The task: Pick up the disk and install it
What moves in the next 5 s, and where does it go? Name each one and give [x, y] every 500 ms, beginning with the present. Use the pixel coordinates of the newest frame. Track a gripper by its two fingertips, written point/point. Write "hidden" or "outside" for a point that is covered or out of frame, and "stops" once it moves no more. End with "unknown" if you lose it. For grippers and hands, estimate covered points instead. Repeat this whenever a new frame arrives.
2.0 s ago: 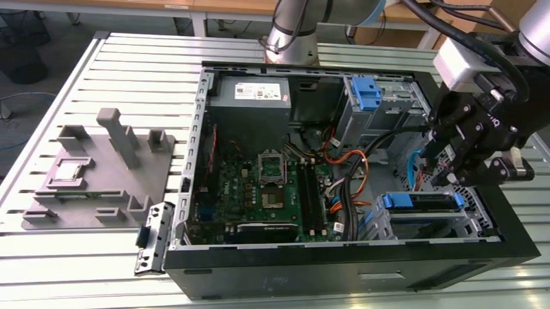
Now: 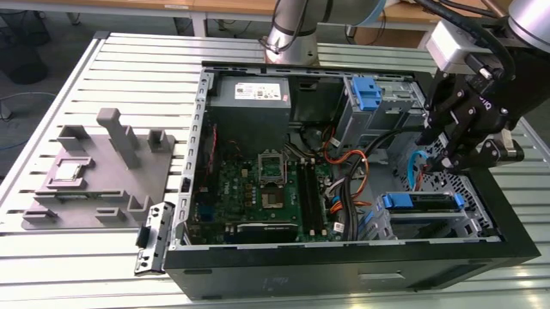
gripper: [424, 144]/[435, 168] [427, 144]/[438, 168] [429, 147]/[440, 171] [427, 150]/[438, 174] [427, 151]/[438, 175] [427, 151]/[438, 175] [429, 158]/[434, 169] stops

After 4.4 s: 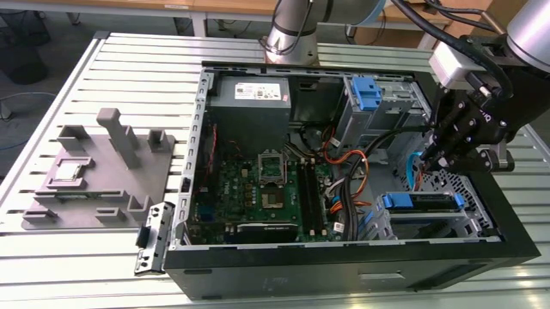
gripper: [430, 160]/[433, 167] [430, 161]/[433, 167] [432, 165]/[435, 172] [432, 165]/[435, 172] [431, 163]/[436, 174] [433, 167]/[438, 179] [435, 174]/[440, 186] [435, 177]/[440, 189] [435, 177]/[440, 189] [436, 180]/[439, 186] [437, 181]/[438, 185]

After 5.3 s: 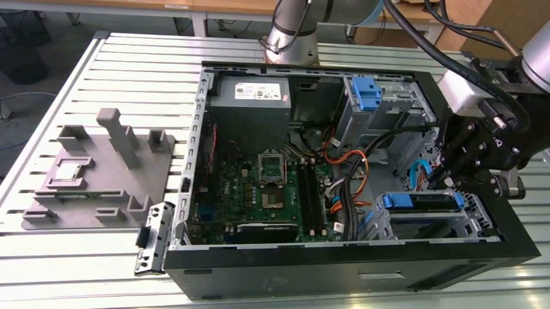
gripper: [437, 181]/[439, 185] [438, 185]/[439, 190] [437, 188]/[439, 192] [436, 190]/[438, 194] [432, 190]/[434, 195] stops

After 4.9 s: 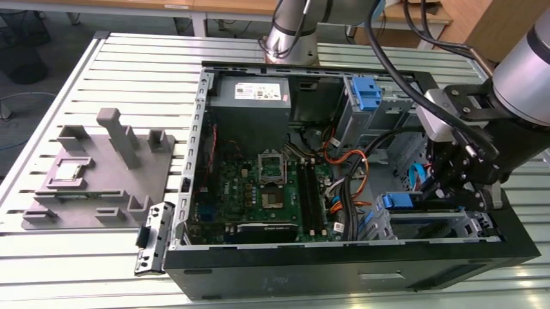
gripper: [430, 191]/[432, 195] [429, 193]/[431, 197] [429, 193]/[431, 197] [428, 193]/[431, 197] [428, 190]/[432, 199] [433, 185]/[437, 194] [435, 182]/[440, 191] [437, 182]/[441, 191] [441, 182]/[445, 191] stops

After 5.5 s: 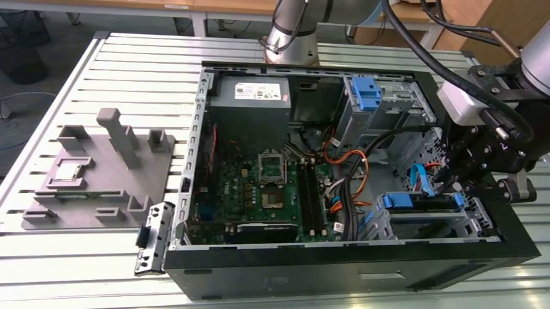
gripper: [443, 181]/[448, 190] [443, 181]/[448, 190] [444, 180]/[449, 189] [446, 178]/[451, 187] [447, 177]/[451, 186] [447, 177]/[452, 186] [447, 176]/[452, 185] [447, 175]/[452, 184] [448, 174]/[452, 183] [446, 171]/[451, 180] [445, 169]/[450, 178]

